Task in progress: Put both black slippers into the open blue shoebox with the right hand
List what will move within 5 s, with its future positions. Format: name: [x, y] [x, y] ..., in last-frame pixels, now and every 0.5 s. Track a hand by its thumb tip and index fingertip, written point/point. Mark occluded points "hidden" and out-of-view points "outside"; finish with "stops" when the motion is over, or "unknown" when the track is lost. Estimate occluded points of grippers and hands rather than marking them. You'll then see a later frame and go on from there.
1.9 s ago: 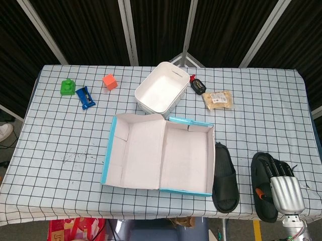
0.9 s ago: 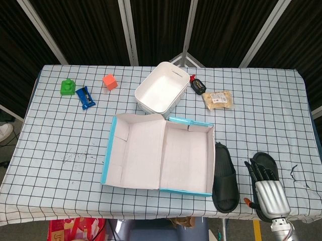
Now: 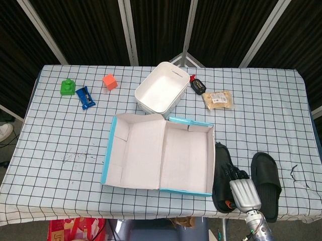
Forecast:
black slipper: [224, 178] [224, 178] [224, 179] [224, 181] [223, 178] [224, 170] [221, 159] [209, 152] [193, 152] [181, 157] [174, 159]
right robot hand: [226, 201]/[222, 166] [226, 202]/[221, 168] [223, 202]/[220, 174] [224, 204]/[221, 176] [223, 201]/[222, 175] [224, 195]/[225, 168] [222, 186]/[223, 158] [211, 180]/[212, 151] [192, 176]/[199, 148] [179, 177]/[188, 150] [172, 176]/[181, 150]

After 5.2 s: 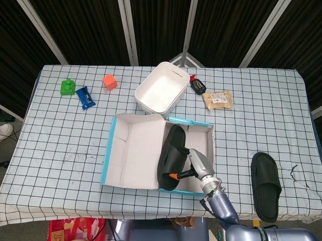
right robot hand: [170, 175]/[179, 149] [169, 173]/[179, 148] [173, 178]/[181, 153] [175, 180]/[181, 153] [171, 181]/[178, 151] [173, 177]/[179, 149] [175, 177]/[179, 147] [179, 178]/[181, 142] [196, 172]/[199, 131] [260, 171]/[263, 129] [274, 178]/[272, 141]

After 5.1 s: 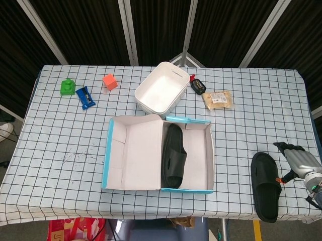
black slipper: [266, 187] [266, 187] [266, 187] [266, 187] [265, 188] [265, 189] [267, 190] [261, 179] [233, 155] [201, 140] [194, 144]
right robot hand: [276, 179]/[273, 144] [275, 182]/[273, 149] [273, 185]/[271, 154] [270, 185]/[267, 156] [268, 185]/[264, 156] [267, 183]/[265, 158] [269, 182]/[267, 159] [265, 173]/[264, 149] [242, 156]/[241, 128] [211, 146]/[211, 116] [204, 149]/[204, 121]

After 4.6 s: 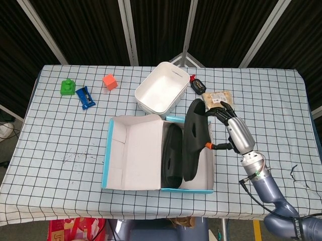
black slipper: [174, 157] [174, 157] [174, 157] [174, 157] [173, 159] [172, 161] [175, 158] [179, 161] [181, 164] [182, 163] [183, 161]
black slipper: [195, 139] [194, 146] [193, 152] [192, 156] [190, 158] [189, 161] [194, 157] [199, 160] [201, 163] [202, 162] [203, 160]
open blue shoebox: [159, 154] [159, 154] [159, 154] [159, 155] [159, 156] [159, 157] [162, 156] [165, 158] [166, 162] [167, 161] [168, 159]
right robot hand: [206, 145]/[205, 114] [204, 151]/[203, 123] [202, 156]/[201, 130] [200, 159]/[199, 133] [198, 160]/[196, 135] [198, 163]/[193, 138] [203, 158]/[197, 133] [208, 160]/[197, 138] [208, 161]/[196, 139] [210, 161]/[199, 138] [214, 158]/[204, 133]

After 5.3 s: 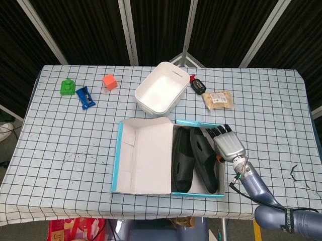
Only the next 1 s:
right robot hand: [217, 157]/[206, 130] [219, 155]/[213, 128] [255, 166]/[253, 139]

